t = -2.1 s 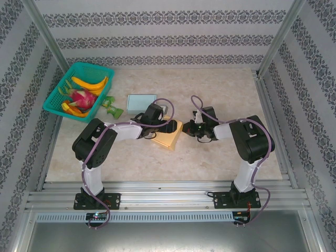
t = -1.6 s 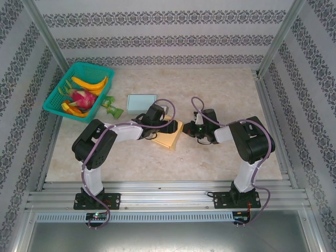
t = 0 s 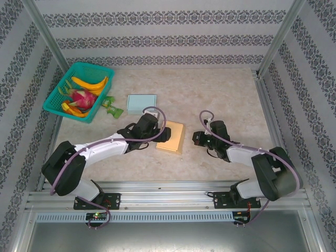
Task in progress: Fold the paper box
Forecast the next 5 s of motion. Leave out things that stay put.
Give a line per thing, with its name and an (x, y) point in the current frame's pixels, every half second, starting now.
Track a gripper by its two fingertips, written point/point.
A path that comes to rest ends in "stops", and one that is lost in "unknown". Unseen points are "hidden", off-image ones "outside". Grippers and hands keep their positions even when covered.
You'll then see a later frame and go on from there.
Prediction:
orange paper box: (171, 138) (172, 137) (172, 137) (175, 136) (177, 135) stops
robot's left gripper: (152, 130)/(168, 132) (150, 141)/(165, 143) (152, 143)/(168, 146) (156, 147)/(171, 150) (163, 147)/(178, 150) (163, 147)/(179, 149) (163, 147)/(179, 149) (164, 148)/(180, 150) (164, 146)/(180, 148) (158, 141)/(175, 143) (159, 125)/(175, 125)
robot's right gripper: (193, 136)/(193, 136) (189, 150)/(189, 150) (184, 155)/(184, 155) (182, 154)/(182, 154) (181, 153)/(181, 153) (181, 153)/(181, 153) (181, 153)/(181, 153) (184, 153)/(184, 153) (187, 149)/(187, 149) (197, 147)/(197, 147) (201, 134)/(201, 134)

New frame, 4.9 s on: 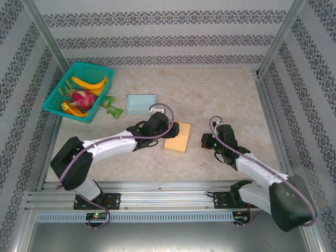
orange paper box: (178, 137) (178, 137) (178, 137) (178, 137) (179, 136) (179, 135) (180, 134) (183, 132) (184, 133) (183, 124) (183, 115)
robot's left gripper: (158, 127)/(175, 127) (163, 125)/(179, 125) (170, 126)/(185, 126) (170, 123)/(185, 122) (152, 127)/(168, 125) (150, 146)/(165, 141) (162, 148)/(176, 142) (169, 144)/(182, 138) (166, 137)/(180, 131) (168, 128)/(181, 124) (169, 112)/(181, 109)
robot's right gripper: (203, 137)/(203, 137) (194, 130)/(194, 130) (190, 131)/(190, 131) (195, 130)/(195, 130) (200, 128)/(210, 127) (189, 120)/(198, 117) (181, 119)/(189, 116) (182, 121)/(190, 119) (188, 127)/(196, 126) (191, 126)/(197, 125) (191, 111)/(197, 111)

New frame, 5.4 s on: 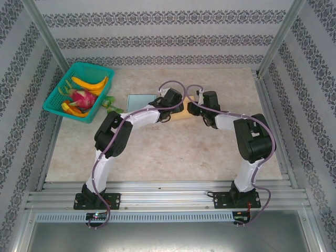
robot's left gripper: (167, 107)/(179, 104) (166, 98)/(179, 96) (166, 99)/(180, 97) (166, 98)/(180, 95) (156, 98)/(172, 96) (138, 111)/(156, 111) (124, 119)/(144, 120) (104, 127)/(123, 124) (99, 133)/(118, 129) (96, 136)/(116, 132) (94, 132)/(114, 127)
robot's right gripper: (189, 105)/(195, 105) (189, 100)/(195, 100) (188, 100)/(195, 101) (190, 102)/(197, 103) (200, 101)/(208, 102) (210, 102)/(228, 104) (224, 104)/(243, 108) (229, 113)/(247, 118) (221, 117)/(239, 119) stops

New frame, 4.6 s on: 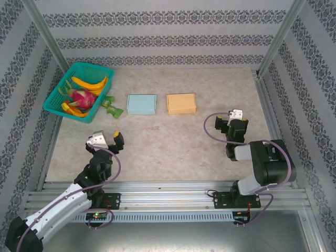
robot's left gripper: (96, 136)/(116, 132) (92, 130)/(113, 126) (88, 128)/(107, 123) (97, 123)/(115, 122) (101, 118)/(119, 119) stops

